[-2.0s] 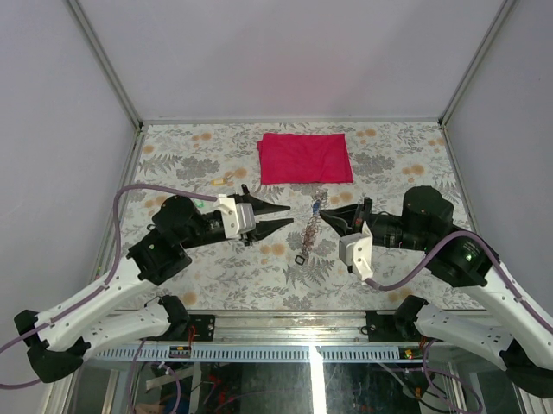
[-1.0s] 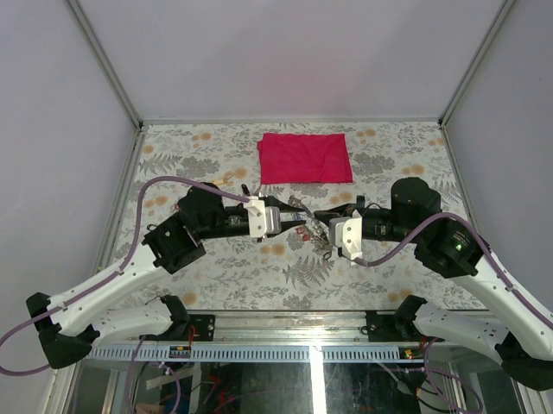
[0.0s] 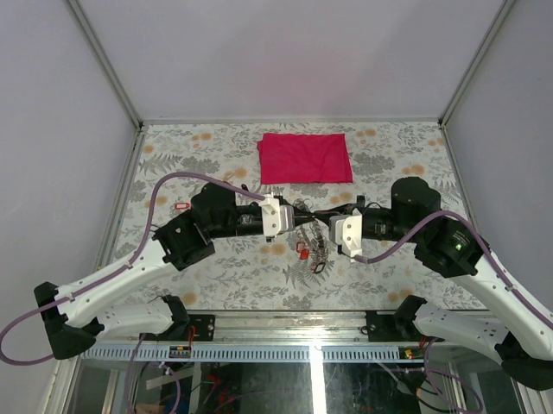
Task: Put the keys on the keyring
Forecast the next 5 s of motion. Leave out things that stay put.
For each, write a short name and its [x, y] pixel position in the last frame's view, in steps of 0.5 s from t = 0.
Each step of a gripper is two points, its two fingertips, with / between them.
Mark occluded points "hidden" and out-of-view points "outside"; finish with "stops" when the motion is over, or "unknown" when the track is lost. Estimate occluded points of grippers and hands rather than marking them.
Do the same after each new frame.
large metal keyring with small rings: [311, 231] [309, 238] [297, 237] [281, 236] [281, 236] [280, 235] [275, 237] [274, 240] [280, 246] [284, 244] [287, 236]
key with blue tag: hidden hidden hidden hidden hidden hidden [273, 218] [273, 221] [275, 225] [283, 225] [290, 221]
key with red tag: [302, 250] [301, 255] [304, 266] [279, 254] [287, 248] [285, 256] [273, 259] [270, 256] [288, 270] [291, 265] [291, 246]
key with black tag: [319, 267] [319, 274] [297, 284] [268, 278] [282, 278] [284, 278] [281, 284] [281, 284] [284, 292] [281, 289] [278, 276]
robot's left gripper: [317, 217]/[317, 219] [314, 222]/[314, 222] [298, 221]/[298, 221] [281, 221]/[281, 221] [277, 222]/[277, 222] [278, 221]/[278, 222] [278, 223]/[278, 223] [278, 225]/[278, 225] [281, 216]/[280, 230] stops
robot's right gripper: [314, 214]/[314, 214] [317, 221]/[318, 215] [315, 233]/[317, 223] [300, 225]/[302, 216] [290, 223]/[290, 212] [284, 231]/[284, 221] [279, 230]/[279, 224] [278, 226]/[278, 226] [282, 227]/[282, 227] [289, 228]/[289, 228] [288, 225]/[288, 225]

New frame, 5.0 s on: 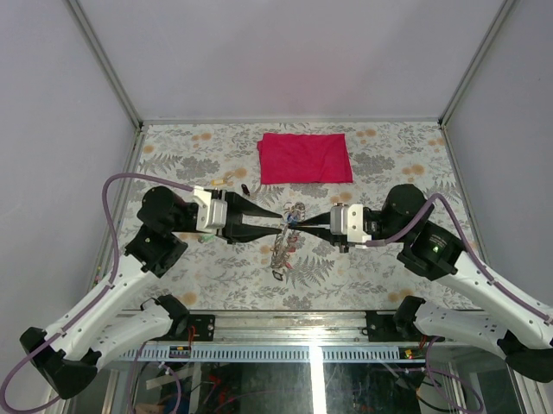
large metal keyring with small rings: [287, 235] [285, 237] [284, 239] [285, 237] [284, 240] [293, 239] [297, 240] [306, 235] [314, 239] [314, 247] [312, 245]
key with blue tag: [290, 221] [286, 224] hidden [283, 218] [283, 220] [291, 223] [299, 223] [308, 219] [316, 221] [314, 229] [311, 230]
key with red tag: [291, 244] [288, 254] [283, 258] [288, 249] [287, 254] [297, 251] [300, 256] [310, 246] [317, 258] [314, 268] [311, 259]
key with black tag: [278, 274] [283, 279] [290, 281] [288, 278] [282, 281] [292, 278] [286, 280] [291, 270] [303, 276] [306, 286] [306, 281]
robot's left gripper: [284, 219]/[284, 230] [286, 225]/[286, 226] [286, 226]/[285, 226] [285, 226]/[285, 226] [285, 227]/[285, 228] [276, 219]/[276, 232] [265, 203]/[270, 218] [253, 196]/[268, 202] [227, 203]/[248, 200] [204, 223]/[218, 216] [201, 242]/[211, 236]
robot's right gripper: [288, 225]/[288, 225] [288, 225]/[288, 225] [288, 225]/[288, 217] [287, 225]/[287, 221] [284, 225]/[284, 225] [294, 229]/[294, 229] [300, 229]/[300, 229] [306, 227]/[306, 227] [315, 225]/[315, 225] [315, 233]/[315, 233] [314, 235]/[314, 235]

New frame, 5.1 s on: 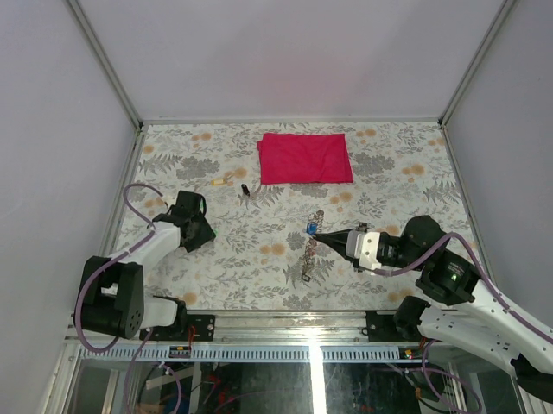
key with red tag: [311, 254] [311, 265] [311, 260] [309, 261] [309, 266] [309, 266] [310, 265] [312, 263] stops
key with green tag: [207, 235] hidden hidden hidden hidden hidden hidden [280, 253] [280, 254] hidden hidden
robot's left gripper: [201, 244]/[211, 237] [201, 237]/[210, 232] [203, 238]/[209, 235] [207, 236]/[207, 236] [212, 225]/[213, 225] [247, 228]/[247, 228] [285, 243]/[285, 243] [277, 246]/[280, 246] [268, 244]/[281, 246] [271, 248]/[286, 252] [276, 253]/[285, 255]

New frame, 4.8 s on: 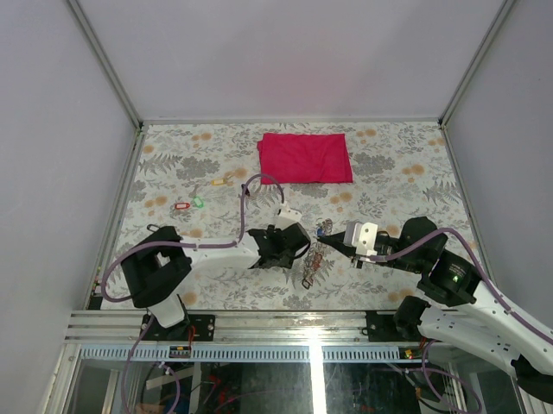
large metal keyring with small rings: [316, 248] [315, 249] [315, 250] [315, 250] [319, 247] [328, 246] [331, 247] [325, 247] [330, 247] [328, 248] [324, 248]
key with blue tag: [321, 232] [319, 233] [319, 233] [318, 234] [322, 231] [333, 229] [335, 231] [330, 231] stops
key with red tag: [315, 263] [314, 261] [314, 262] [314, 263] [316, 260] [329, 259] [336, 264] [321, 258] [333, 261] [332, 265] [325, 263]
key with black tag: [307, 283] [304, 282] [304, 282] [303, 283] [305, 281] [313, 279] [319, 280] [310, 280] [317, 281] [314, 282] [311, 281]
robot's left gripper: [274, 254]/[286, 257] [276, 254]/[283, 256] [276, 255]/[280, 256] [275, 249]/[278, 249] [270, 251]/[281, 253] [269, 255]/[278, 257] [270, 253]/[277, 254] [272, 253]/[272, 253] [274, 246]/[275, 246] [272, 253]/[273, 253] [261, 253]/[262, 253]
robot's right gripper: [318, 237]/[318, 237] [318, 237]/[318, 237] [317, 238]/[317, 238] [317, 238]/[317, 238] [319, 236]/[319, 236] [332, 232]/[332, 232] [331, 234]/[331, 234] [330, 234]/[330, 234] [329, 235]/[329, 235] stops

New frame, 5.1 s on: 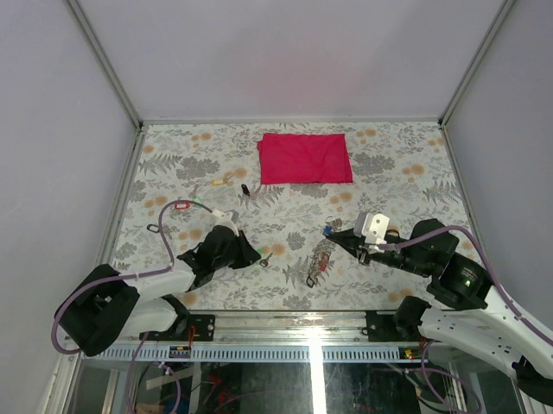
robot's left gripper: [258, 255]/[260, 254] [249, 250]/[258, 248] [259, 241]/[273, 244] [260, 256]/[272, 261] [264, 259]/[271, 262] [266, 263]/[267, 263] [267, 259]/[267, 259] [268, 247]/[268, 247] [270, 246]/[273, 247] [264, 247]/[272, 249] [265, 253]/[271, 254]

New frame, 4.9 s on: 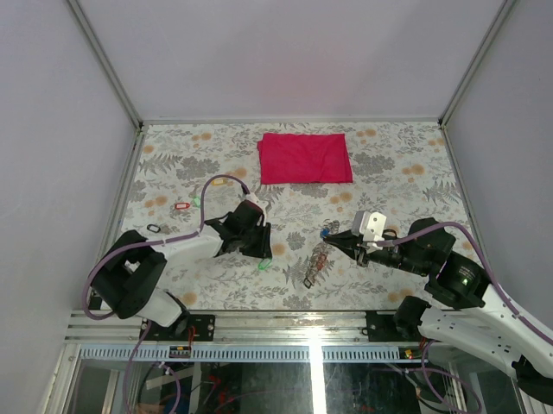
large metal keyring with small rings: [321, 248] [321, 248] [321, 248] [322, 249] [323, 249] [323, 249] [323, 249] [321, 249] [323, 249] [319, 248] [308, 247]
key with red tag: [321, 263] [317, 261] [317, 260] [322, 263] [325, 265] [325, 266] [323, 265] [320, 263] [326, 266] [319, 262] [303, 255]
key with black tag: [308, 282] [306, 282] [306, 282] [309, 283] [311, 284] [311, 285] [310, 284] [308, 283] [311, 283] [305, 281] [290, 277]
key with green tag: [264, 262] [266, 262] [266, 262] [266, 261] [266, 261] [266, 262] [266, 262] [266, 262] [269, 257] [273, 246] hidden
robot's left gripper: [265, 253]/[271, 254] [267, 253]/[272, 254] [267, 250]/[273, 251] [270, 251]/[275, 252] [272, 251]/[276, 252] [272, 252]/[275, 252] [271, 255]/[274, 255] [272, 254]/[272, 254] [274, 250]/[274, 250] [277, 232]/[277, 232] [275, 217]/[275, 217]
robot's right gripper: [323, 237]/[323, 237] [323, 237]/[323, 237] [323, 237]/[323, 237] [323, 237]/[323, 237] [323, 237]/[323, 237] [323, 238]/[323, 238] [323, 238]/[323, 238] [323, 238]/[323, 238] [323, 238]/[323, 238] [319, 235]/[319, 235] [308, 234]/[308, 234]

